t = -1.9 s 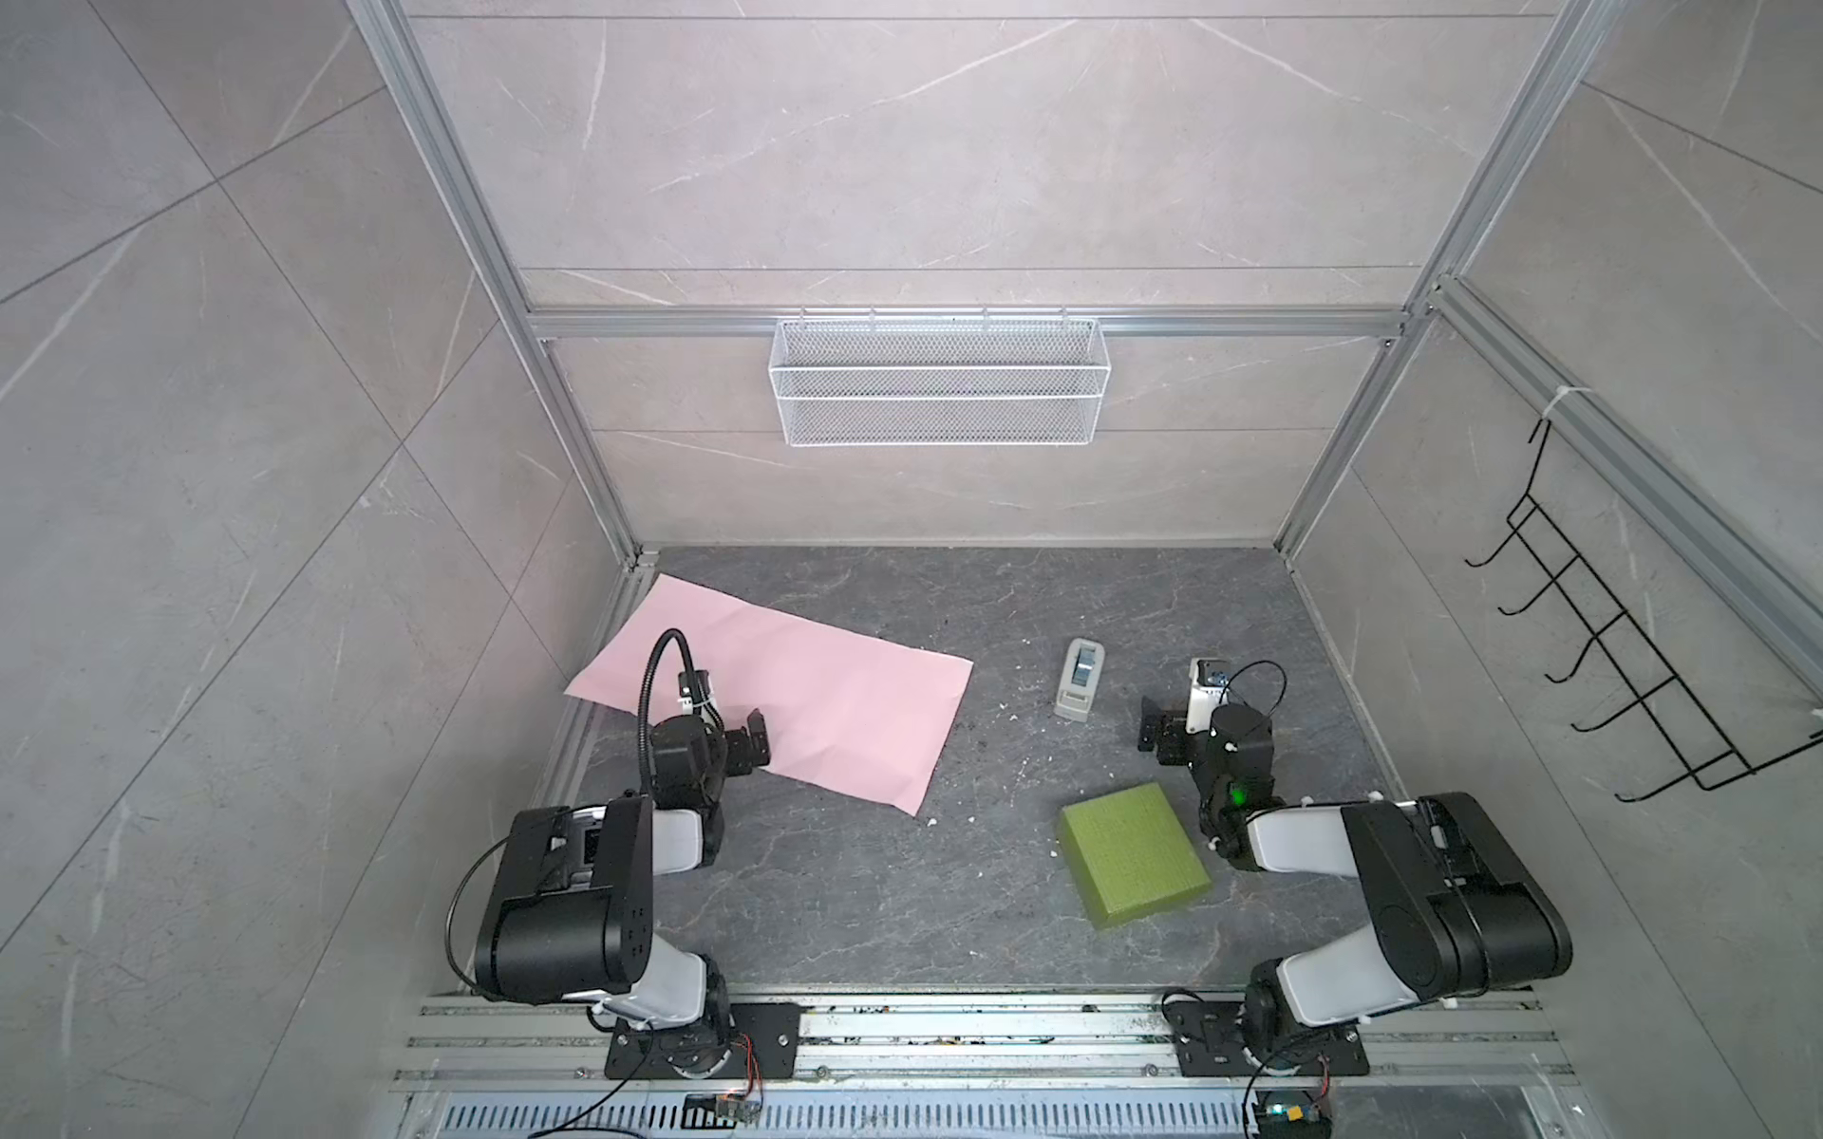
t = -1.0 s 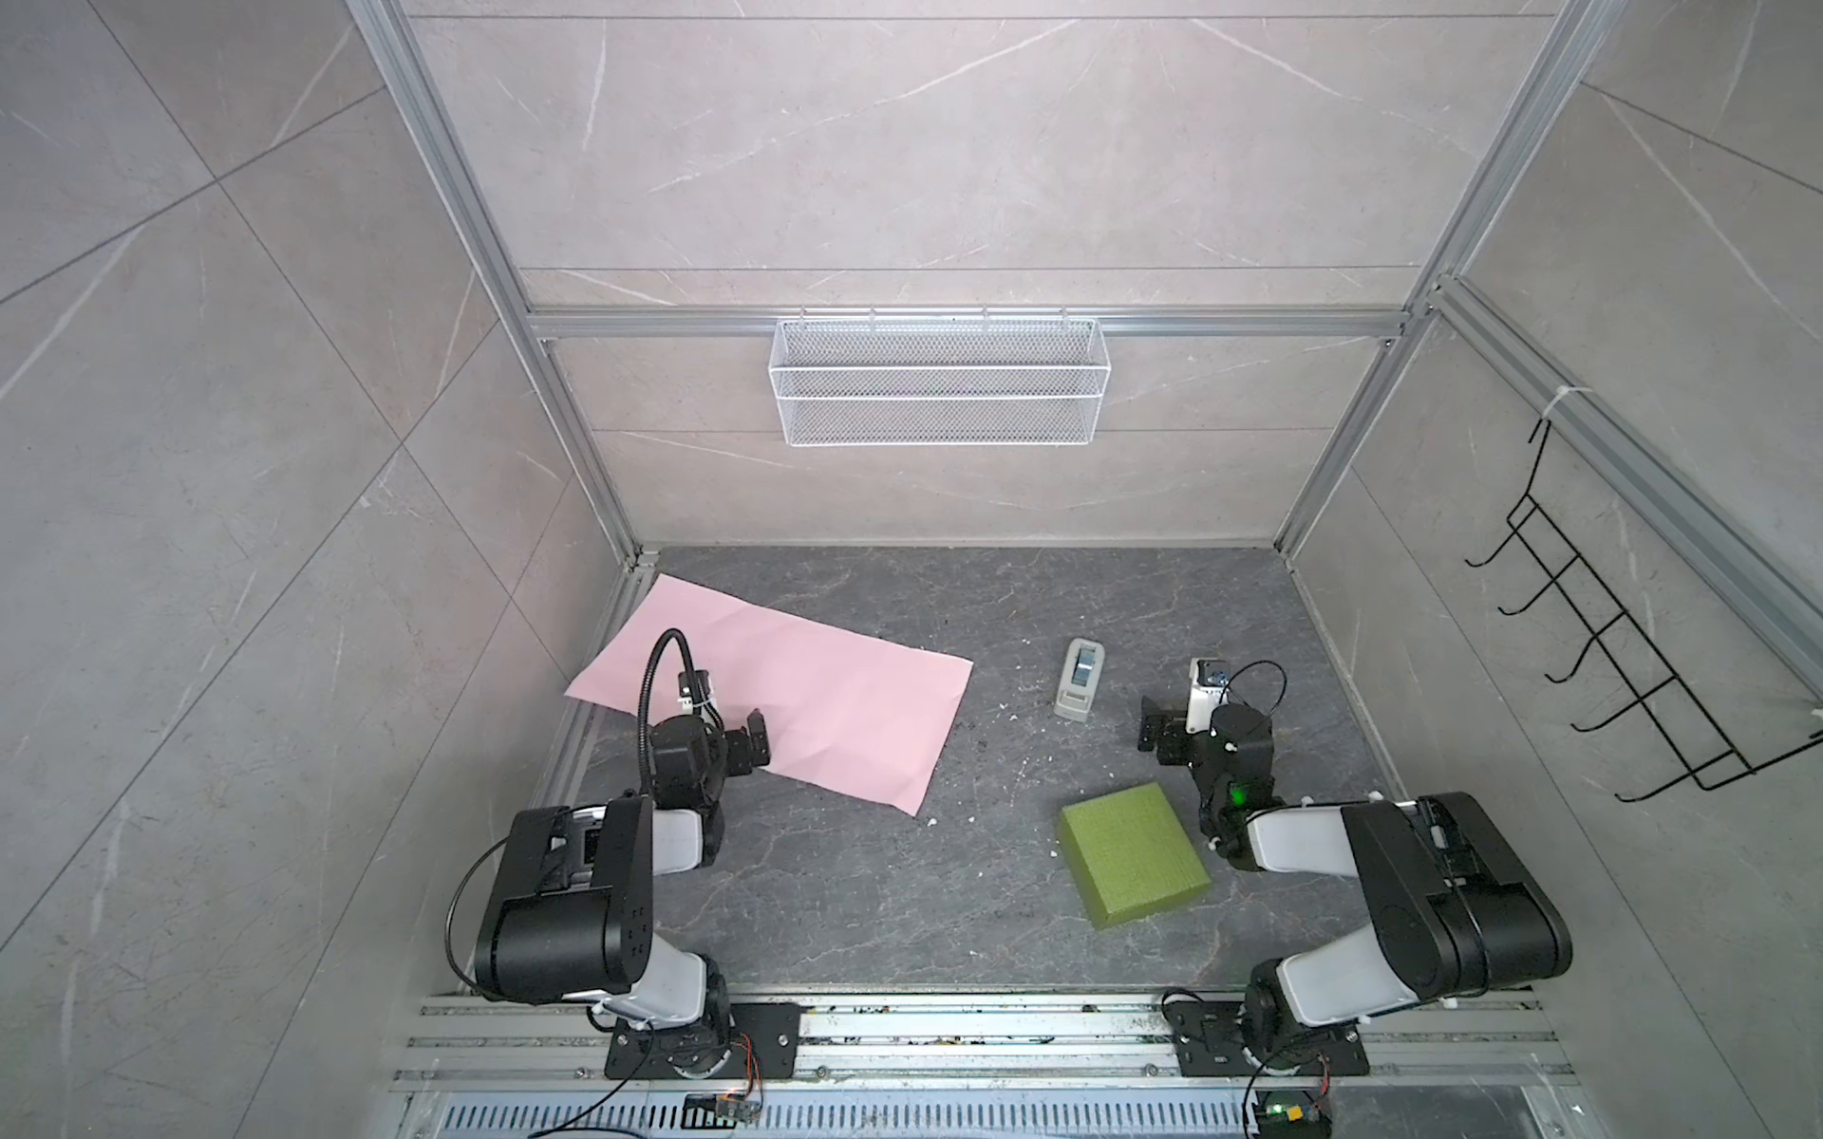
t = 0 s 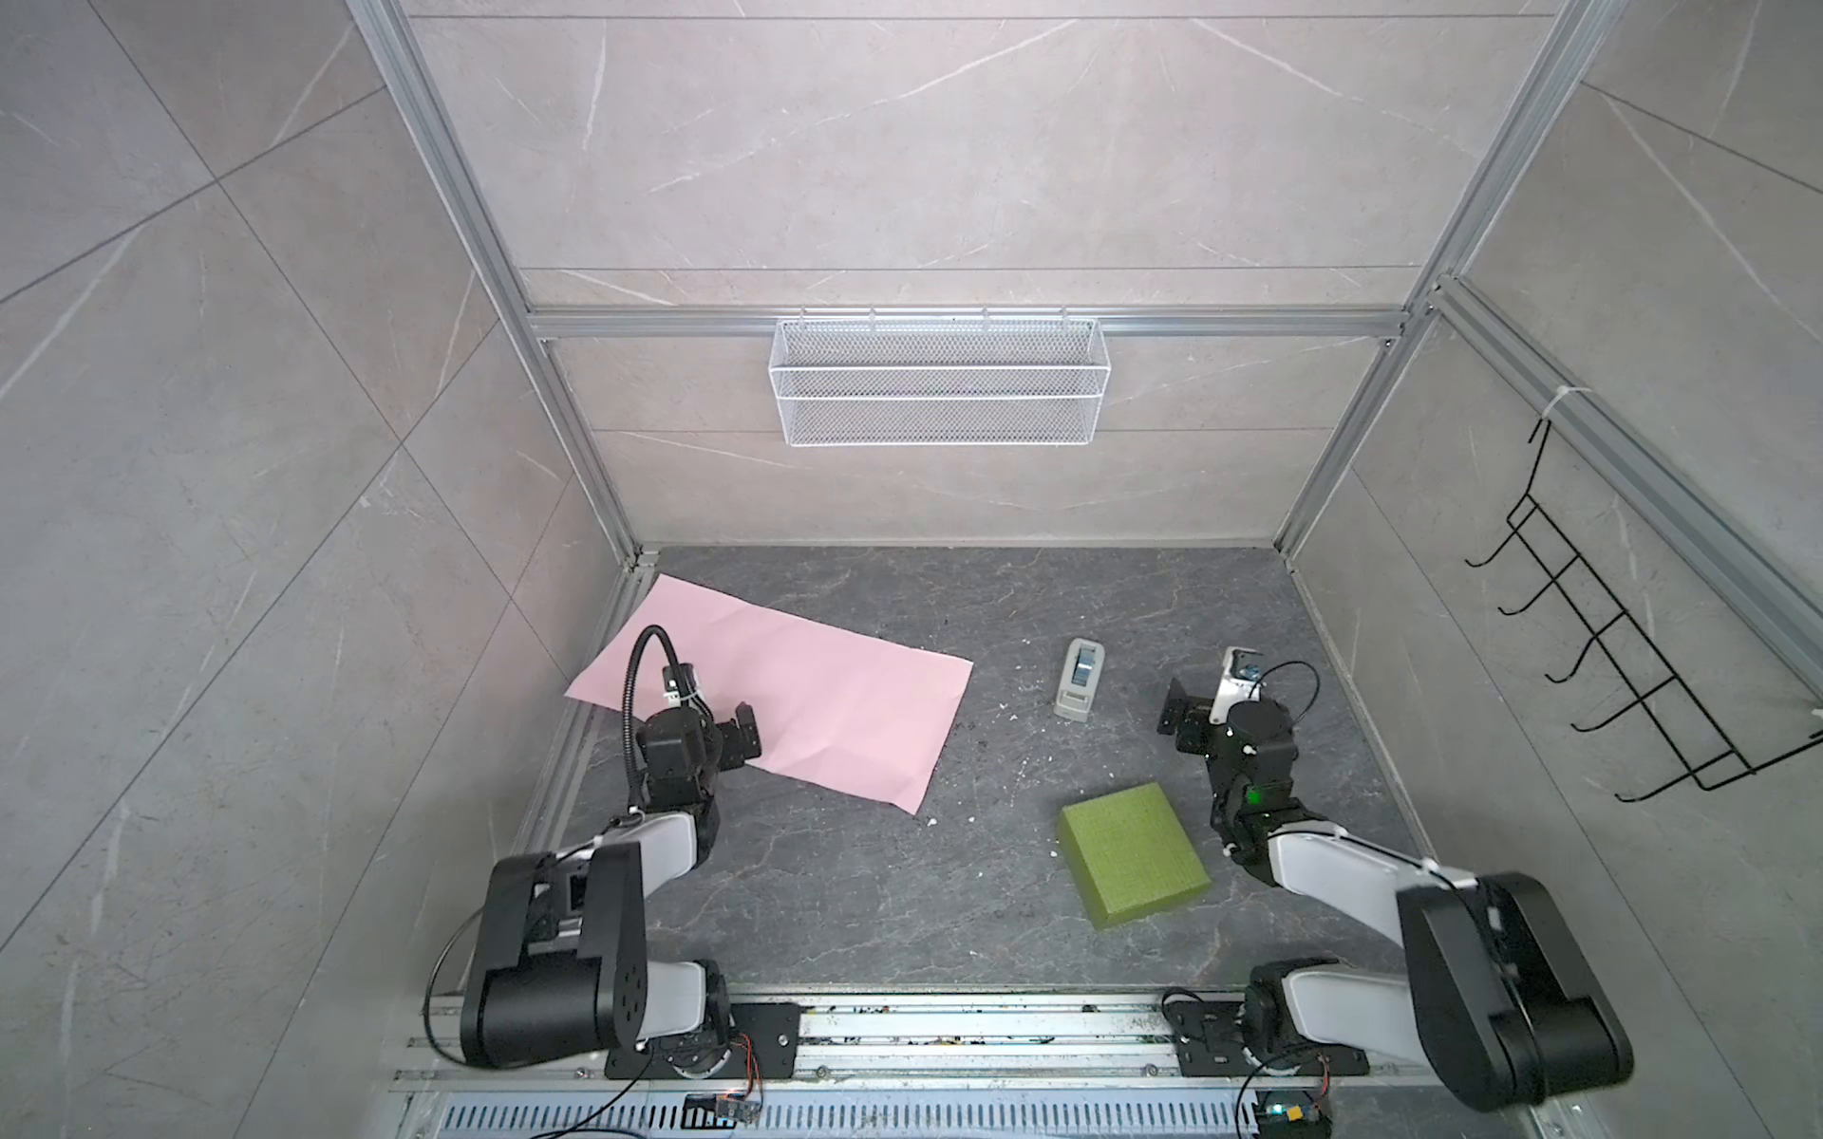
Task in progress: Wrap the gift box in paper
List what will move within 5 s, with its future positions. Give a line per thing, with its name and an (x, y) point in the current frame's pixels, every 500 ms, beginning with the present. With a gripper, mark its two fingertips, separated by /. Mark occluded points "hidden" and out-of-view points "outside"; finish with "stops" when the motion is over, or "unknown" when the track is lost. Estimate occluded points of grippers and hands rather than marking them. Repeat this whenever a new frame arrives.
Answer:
pink and purple wrapping paper: (780, 695) (780, 695) (780, 695) (804, 713) (823, 730) (831, 741) (843, 761) stops
green gift box: (1134, 854) (1134, 854) (1134, 854) (1134, 854) (1134, 854) (1134, 854) (1134, 854) (1134, 854) (1120, 822) stops
robot's left gripper: (672, 715)/(740, 701) (758, 703)/(807, 682) (826, 721)/(865, 707) (861, 755)/(899, 744) (904, 776)/(943, 765) (876, 785)/(918, 773) (955, 812)/(1001, 808) (1052, 830)/(1096, 831) (1077, 761)/(1109, 753) (1055, 776)/(1098, 766) (1066, 784)/(1110, 777)
robot's right gripper: (1177, 681)/(1250, 693) (995, 725)/(1047, 709) (921, 792)/(965, 779) (950, 742)/(985, 751) (1032, 705)/(1073, 713) (1079, 730)/(1128, 736) (1126, 753)/(1181, 777) (1123, 797)/(1177, 826) (1122, 780)/(1166, 812) stops

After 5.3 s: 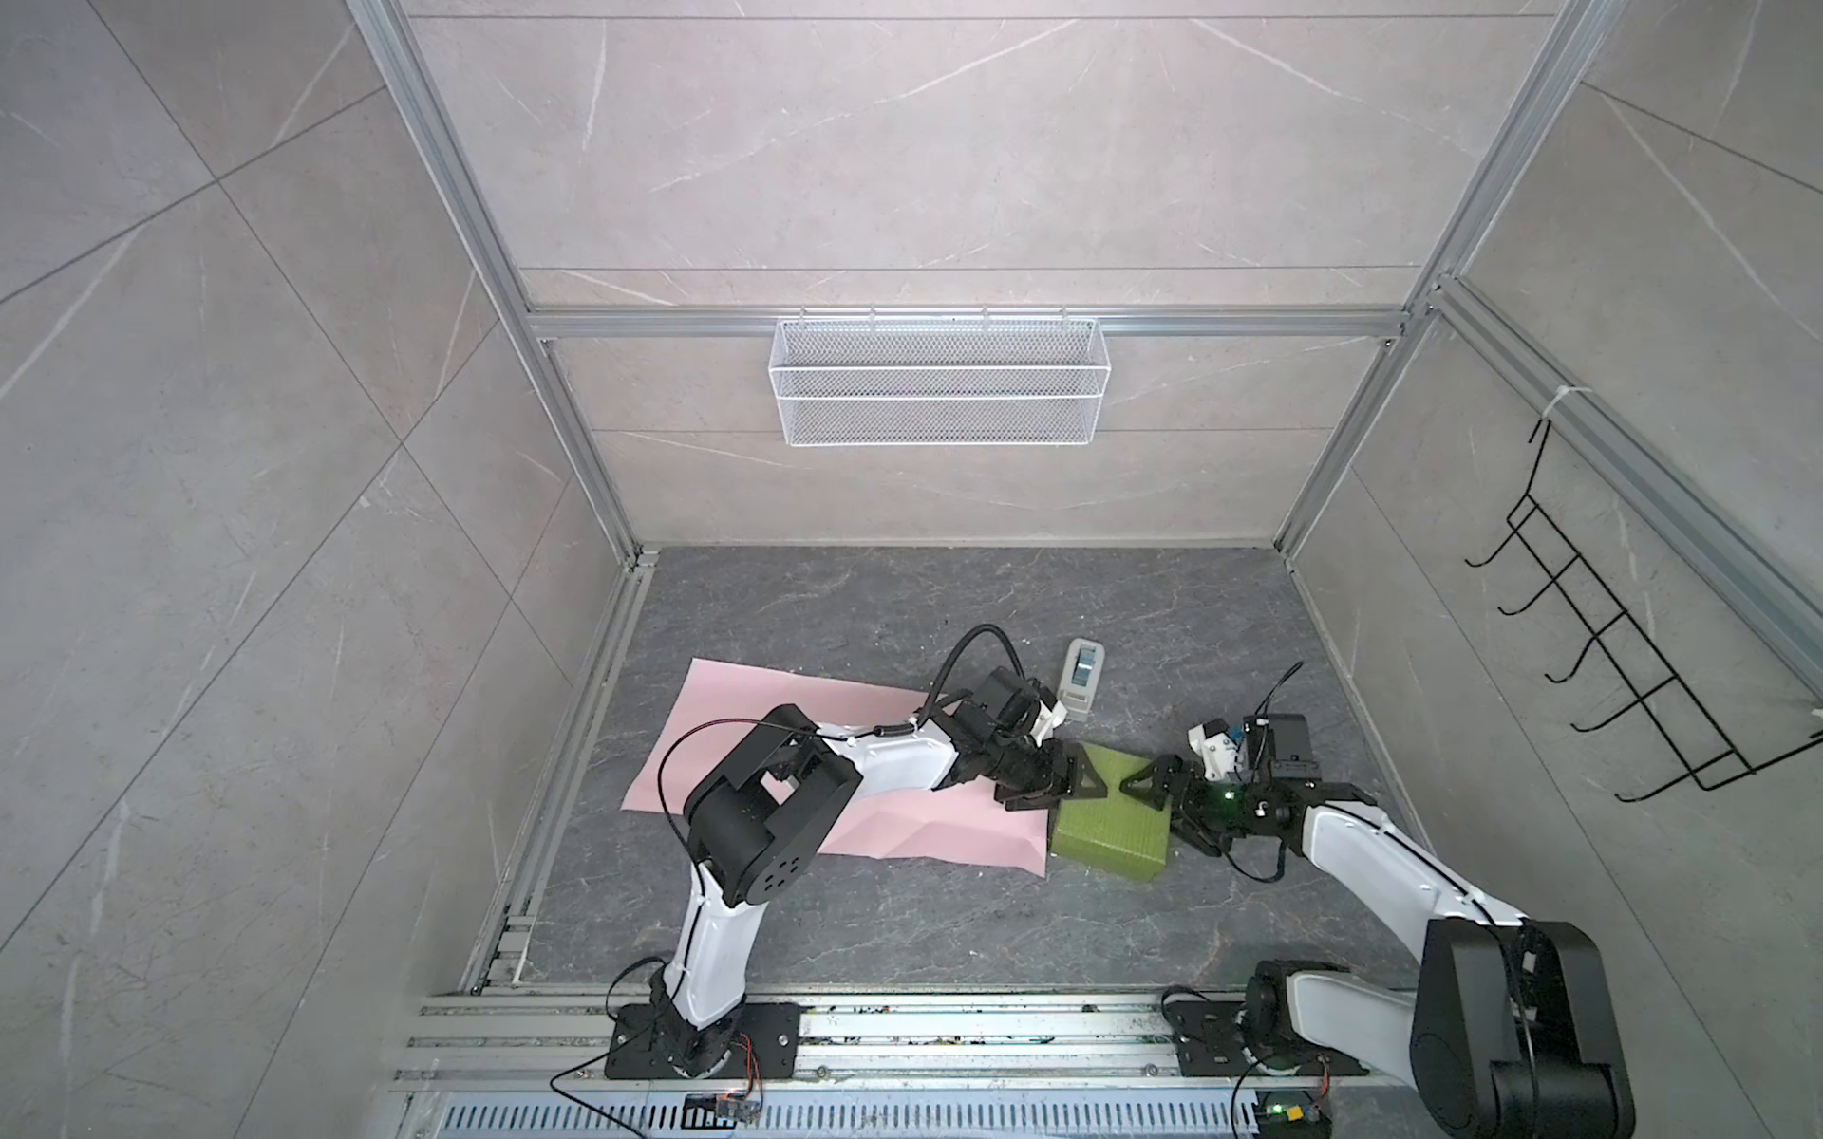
pink and purple wrapping paper: (846, 766) (846, 766) (839, 766) (830, 766) (826, 766) (841, 773) (914, 809) (947, 814) (974, 817) stops
green gift box: (1114, 812) (1085, 762) (1002, 756) (905, 761) (866, 763) (882, 768) (963, 794) (1001, 796) (1028, 794) (1016, 797) (1003, 800)
robot's left gripper: (1072, 802)/(1114, 795) (1060, 753)/(1098, 741) (948, 703)/(982, 688) (829, 753)/(867, 729) (808, 735)/(850, 706) (808, 739)/(849, 708) (800, 745)/(843, 715) (833, 803)/(877, 778) (855, 813)/(897, 794) (869, 807)/(903, 792) (948, 814)/(982, 797)
robot's right gripper: (1121, 786)/(1157, 819) (1108, 743)/(1141, 771) (973, 756)/(1012, 773) (874, 739)/(916, 754) (975, 785)/(1021, 798) (976, 823)/(986, 828) (1089, 844)/(1091, 845) (1142, 815)/(1143, 816) (1159, 765)/(1195, 785) (1052, 771)/(1095, 783) (1022, 787)/(1055, 802)

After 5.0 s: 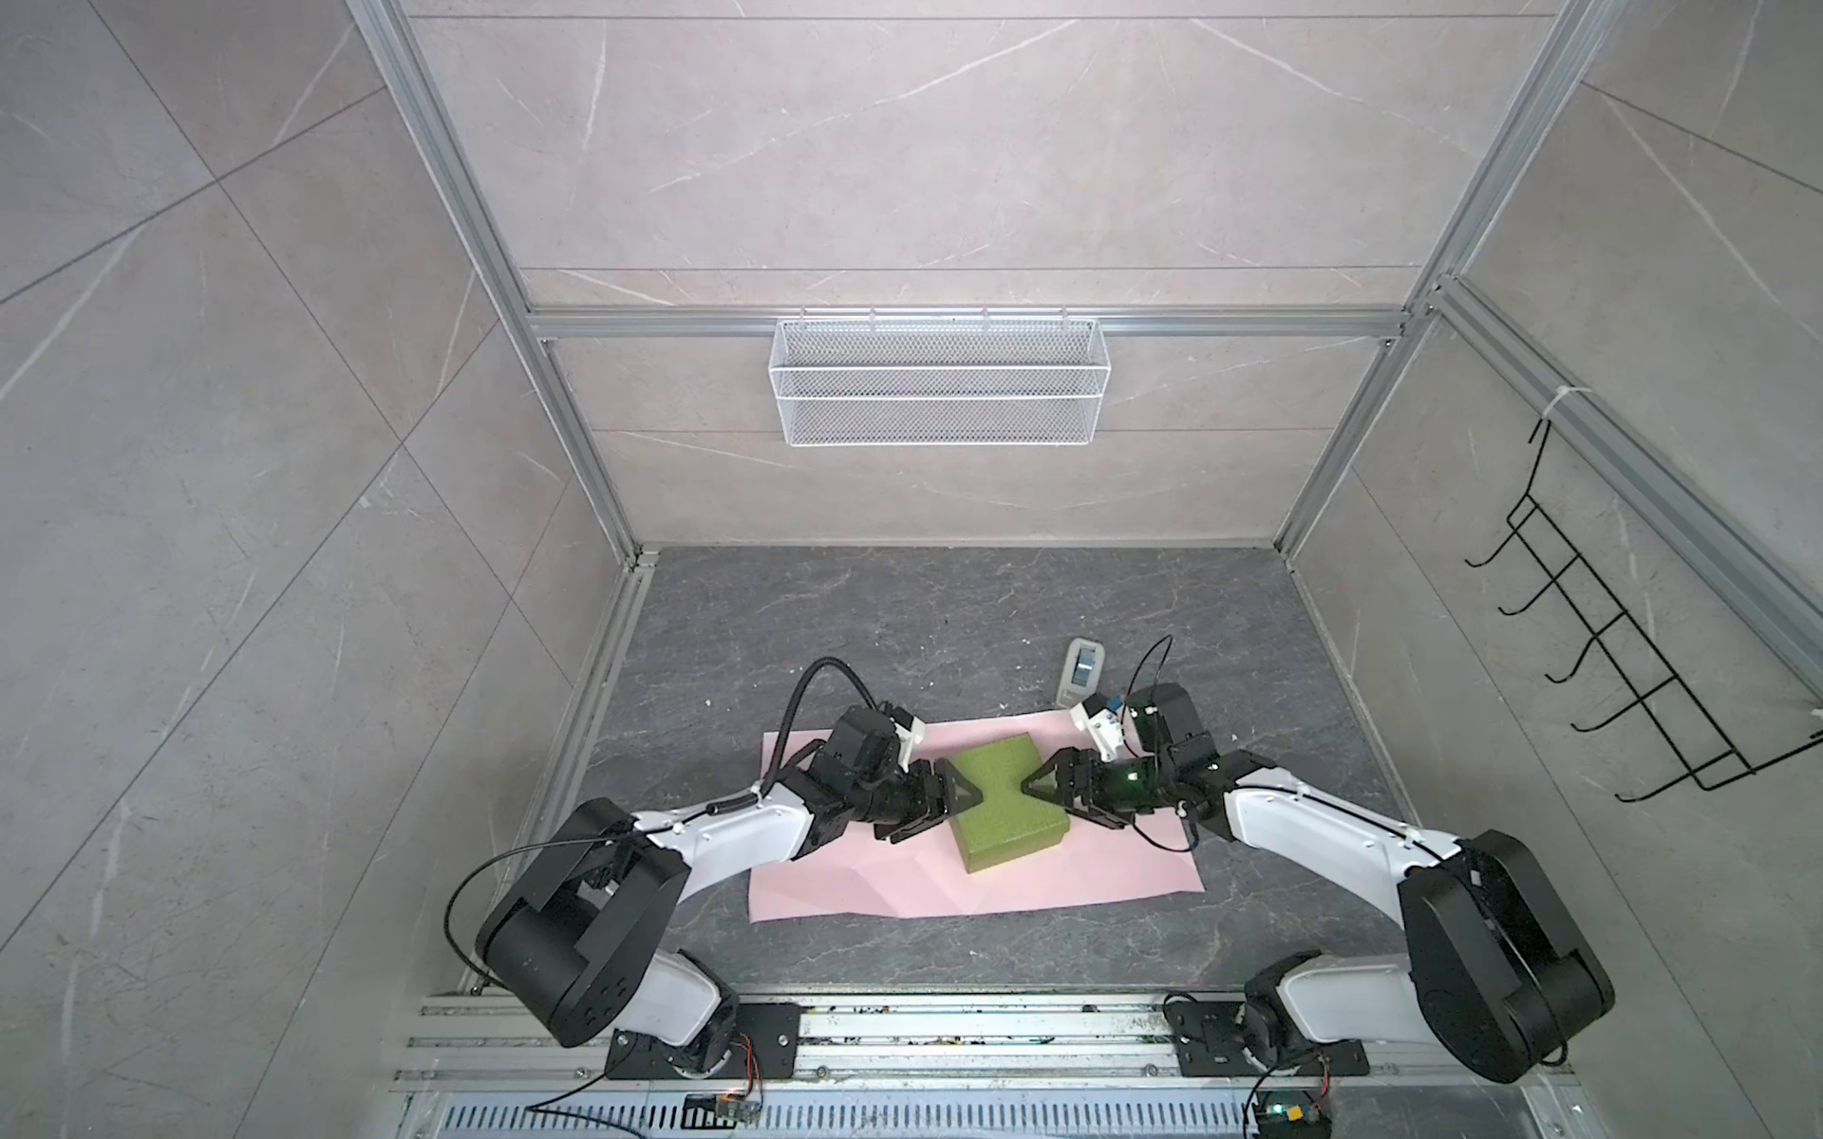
green gift box: (1003, 800) (977, 797) (954, 794) (954, 791) stops
robot's left gripper: (948, 814)/(982, 797) (928, 808)/(965, 789) (910, 798)/(948, 779) (911, 796)/(949, 777) (911, 795)/(950, 776) (914, 794)/(953, 775) stops
robot's right gripper: (1022, 787)/(1055, 802) (994, 790)/(1022, 804) (971, 797)/(1000, 810) (971, 792)/(1000, 805) (970, 792)/(1000, 805) (973, 790)/(1003, 803) (974, 789)/(1005, 802) (977, 792)/(1008, 805) stops

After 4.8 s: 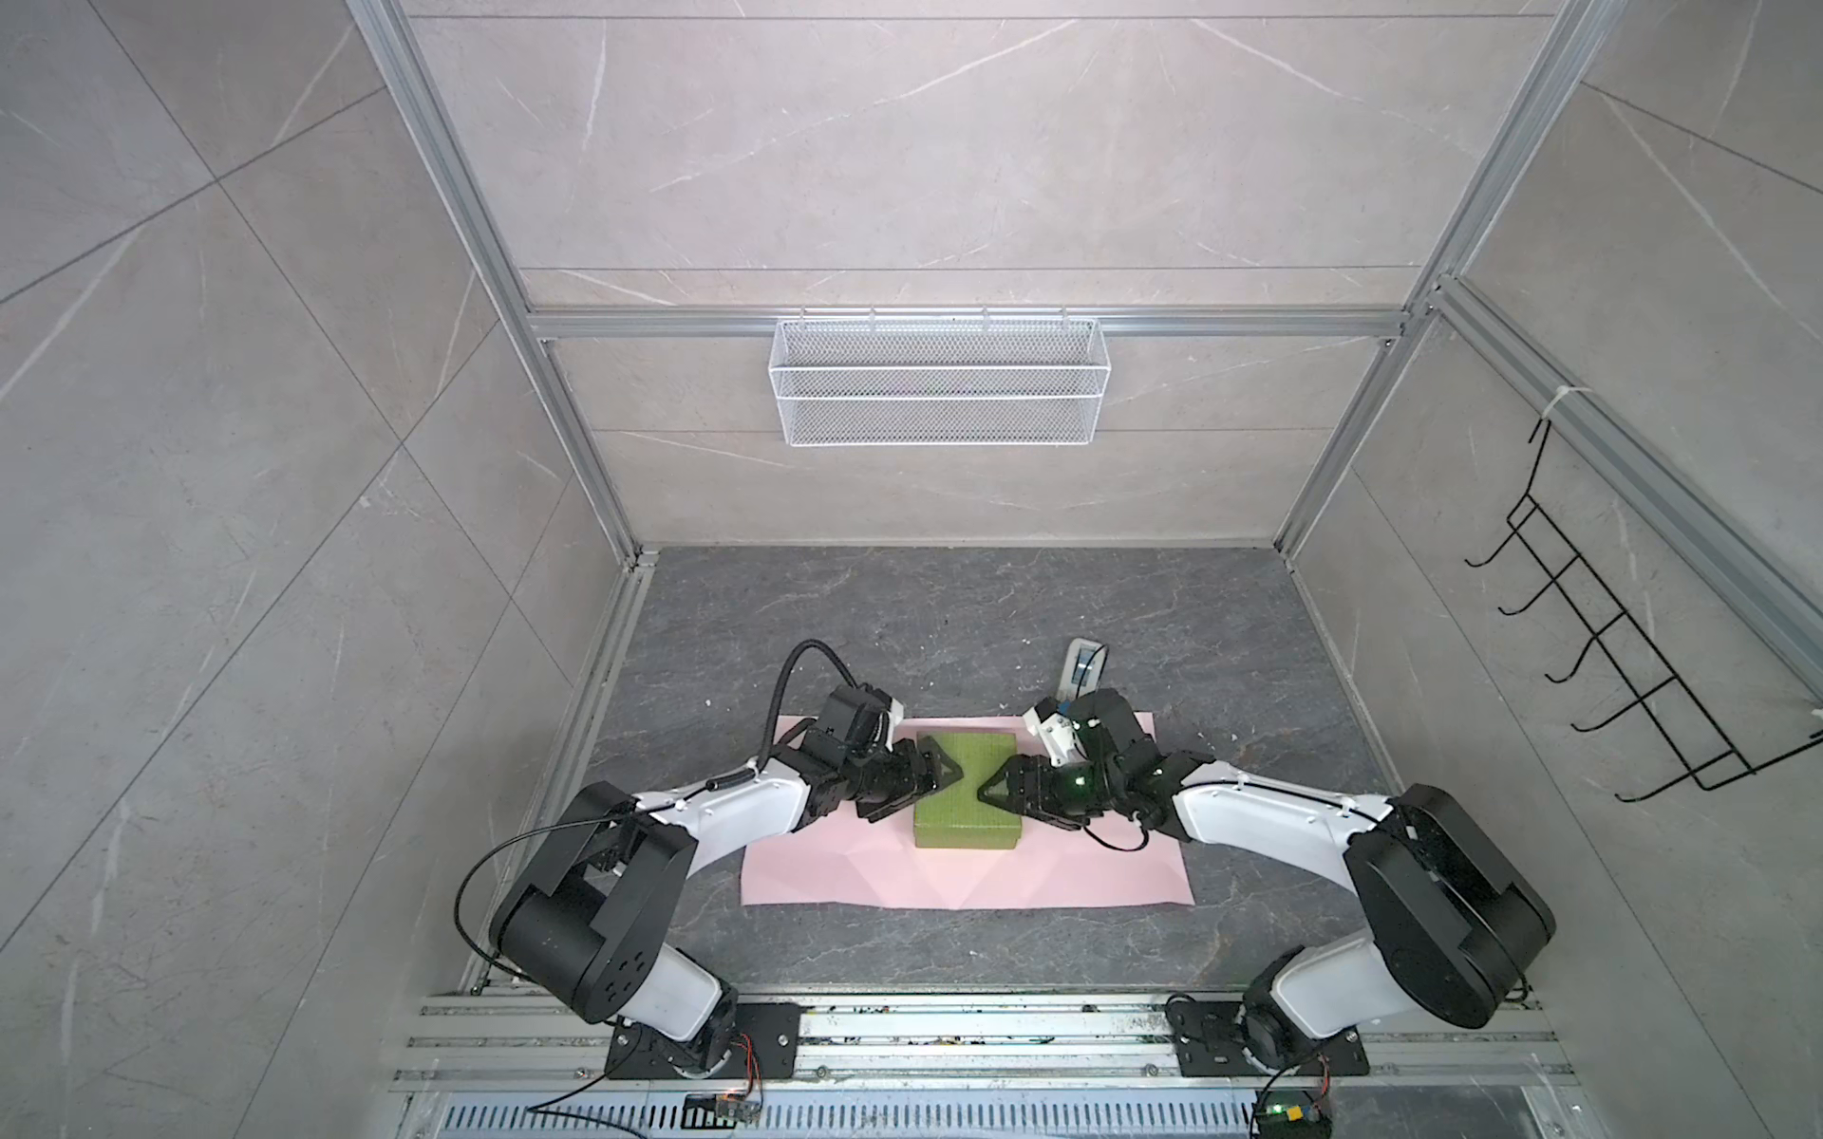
pink and purple wrapping paper: (966, 812) (966, 812) (966, 812) (966, 812) (965, 812) (963, 812) (960, 809) (939, 809) (922, 806) stops
robot's left gripper: (923, 793)/(965, 774) (910, 794)/(960, 774) (892, 772)/(944, 755) (893, 771)/(945, 754) (894, 769)/(946, 753) (894, 769)/(946, 753) (901, 770)/(948, 753) (944, 762)/(981, 744) (980, 758)/(1010, 740) (980, 759)/(991, 753) (980, 755)/(980, 754)
robot's right gripper: (979, 795)/(1016, 807) (1004, 782)/(1051, 794) (1126, 813)/(1189, 844) (1144, 857)/(1208, 899) (1126, 835)/(1175, 873) (1149, 839)/(1166, 852) (1137, 820)/(1139, 821) (1061, 801)/(1063, 801) (989, 814)/(991, 813) (973, 811)/(975, 810) (961, 811)/(970, 810)

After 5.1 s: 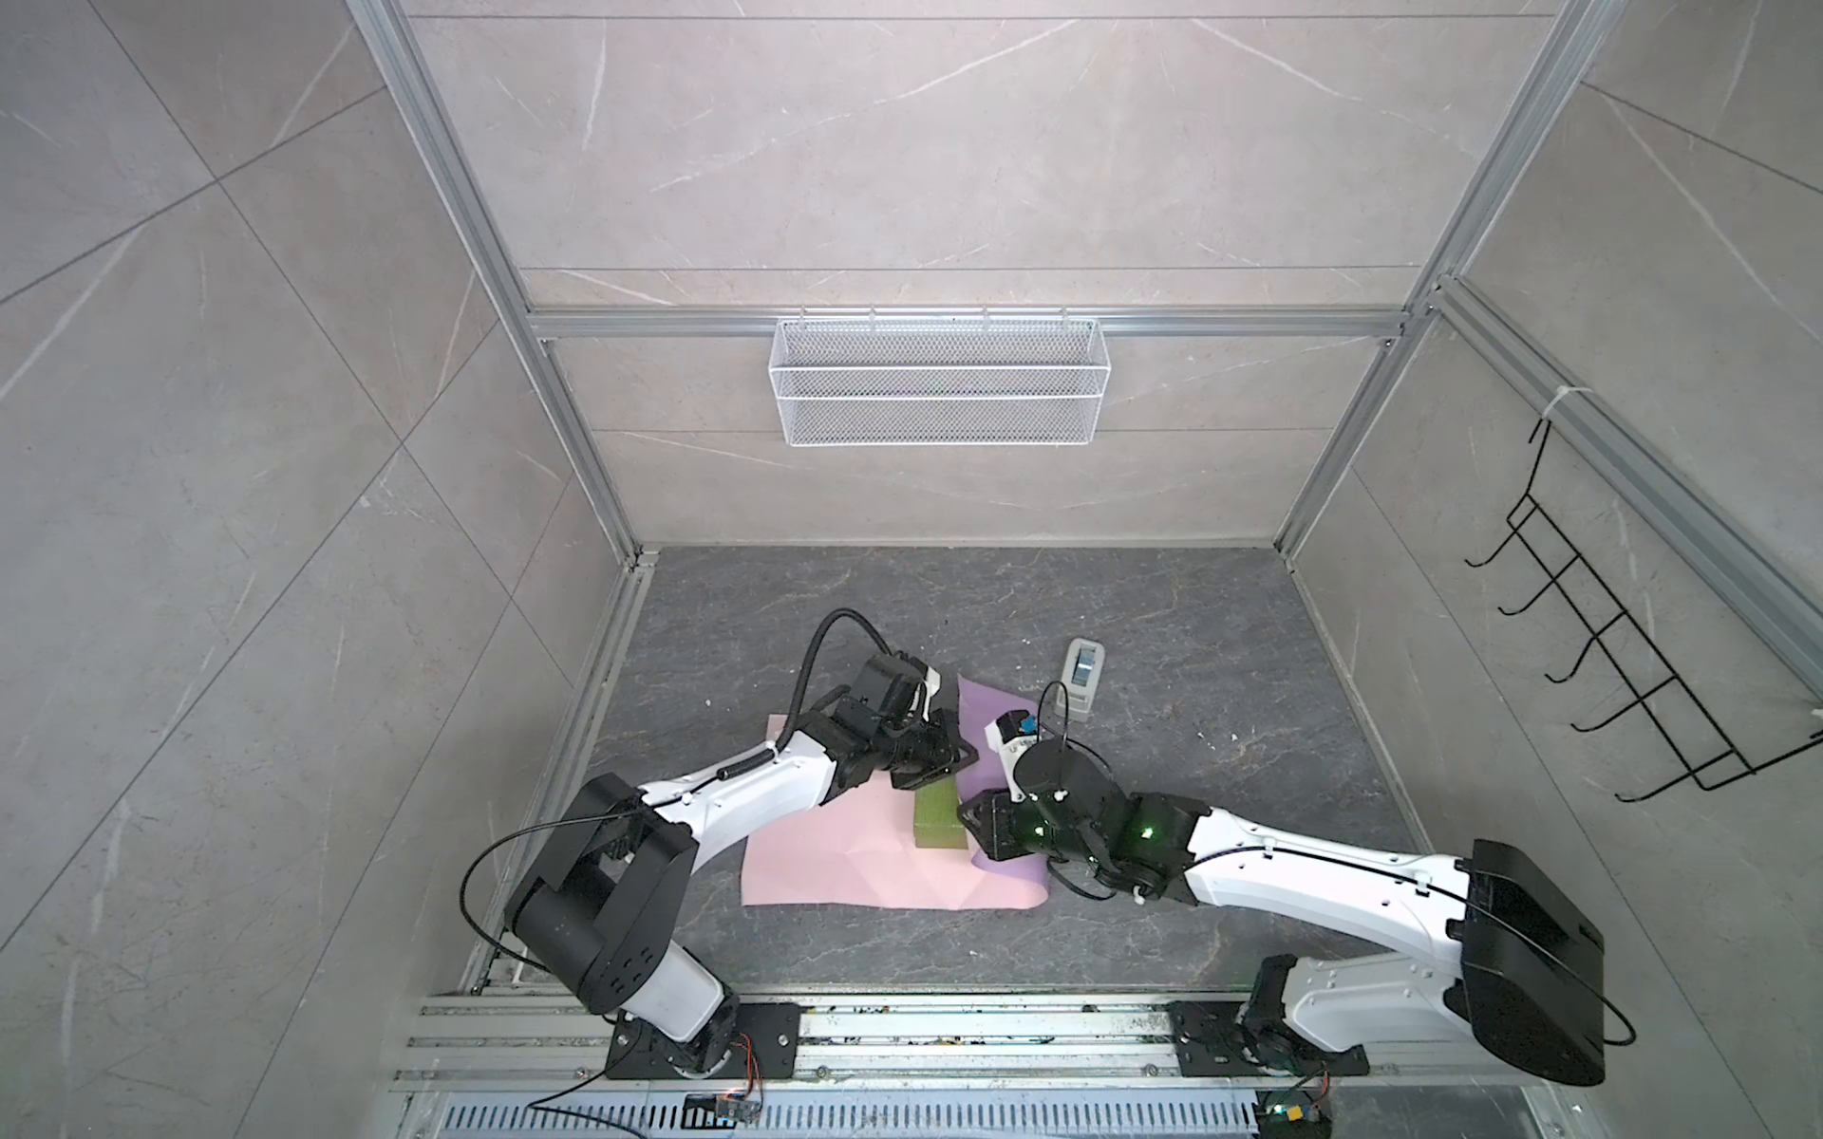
robot's left gripper: (979, 755)/(979, 755) (963, 759)/(963, 759) (950, 753)/(950, 753) (940, 764)/(941, 764) (939, 764)/(939, 764) (930, 767)/(932, 766) (895, 772)/(930, 761) (908, 769)/(945, 756) (911, 776)/(937, 766) (900, 794)/(929, 783) (903, 834)/(916, 828)
robot's right gripper: (958, 812)/(976, 809) (1007, 751)/(1052, 750) (1003, 756)/(1057, 763) (983, 762)/(1036, 770) stops

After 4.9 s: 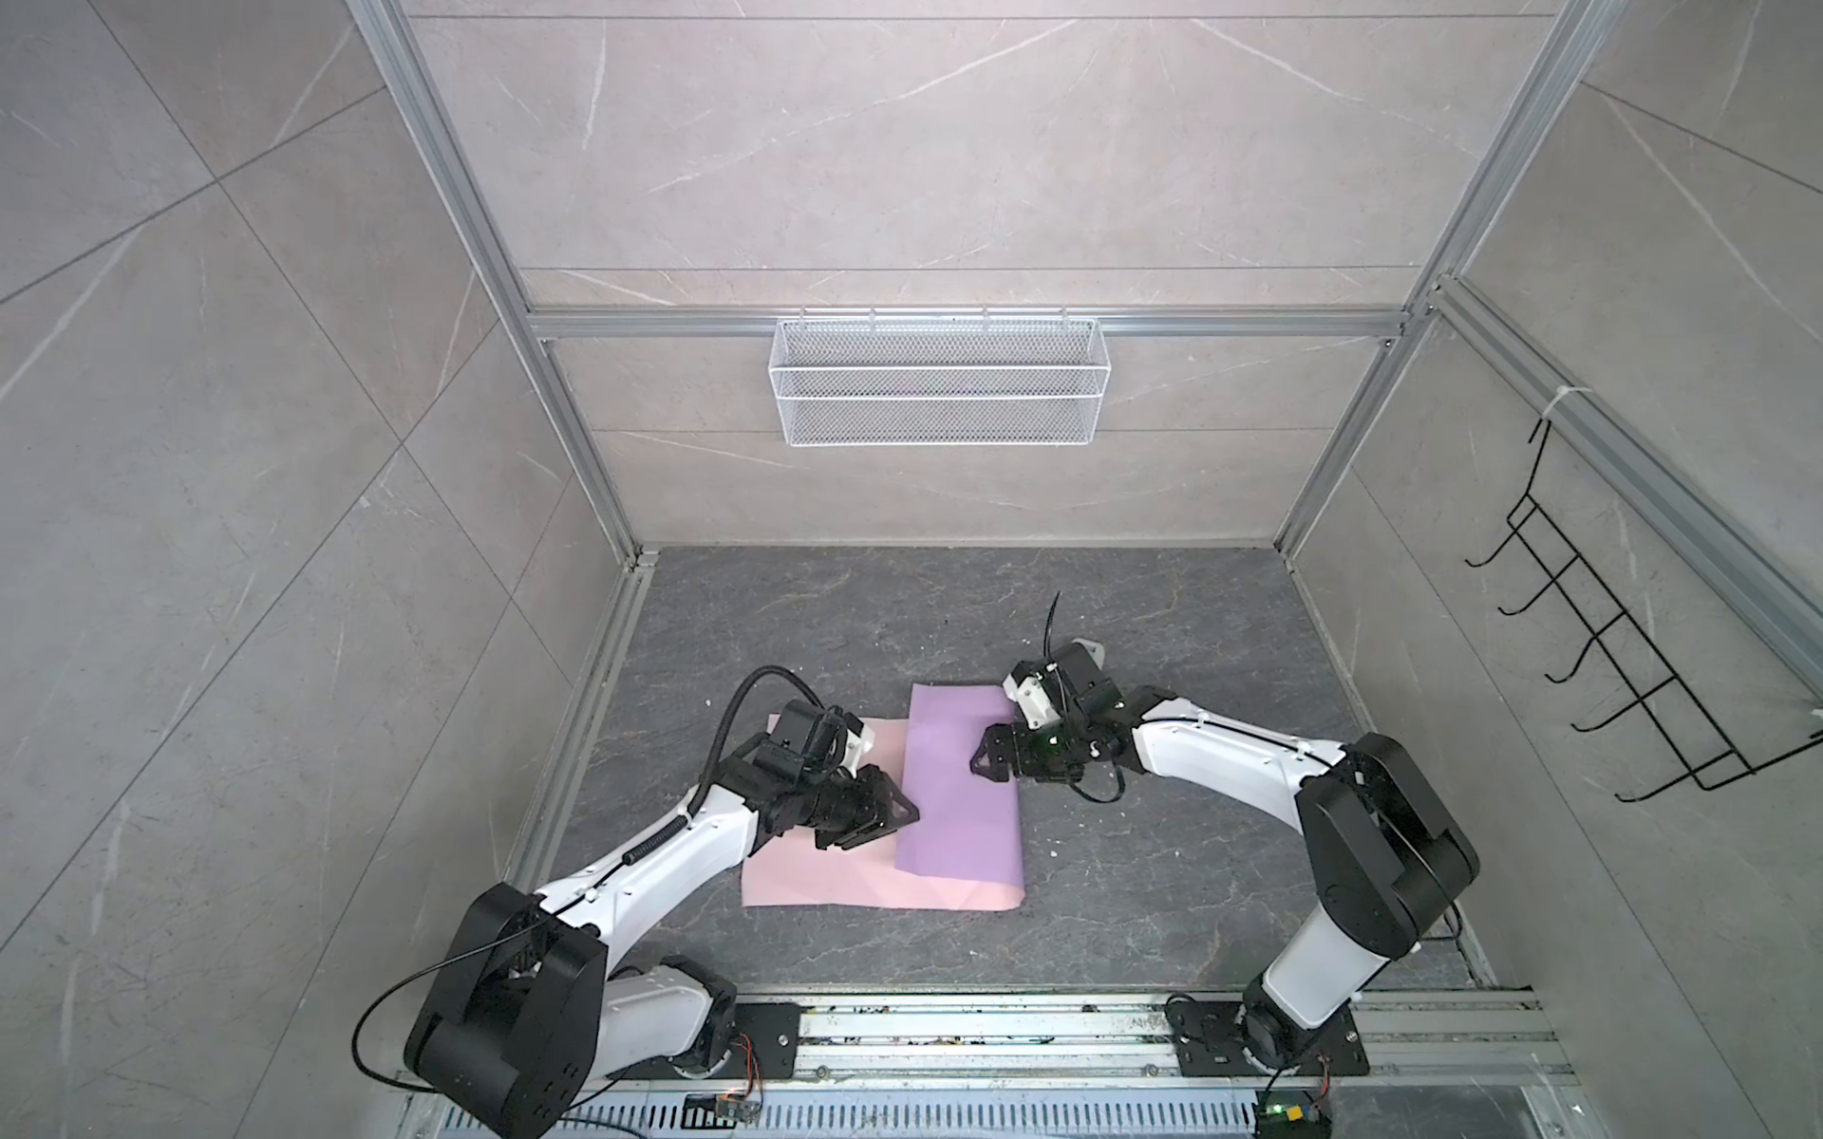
robot's left gripper: (900, 826)/(919, 817) (910, 846)/(910, 846) (909, 853)/(909, 853) (879, 816)/(915, 800) (894, 783)/(935, 763) (915, 786)/(944, 771) (919, 780)/(935, 772) (925, 780)/(938, 773) (934, 781)/(946, 774) (934, 780)/(946, 774) (917, 789)/(953, 771)

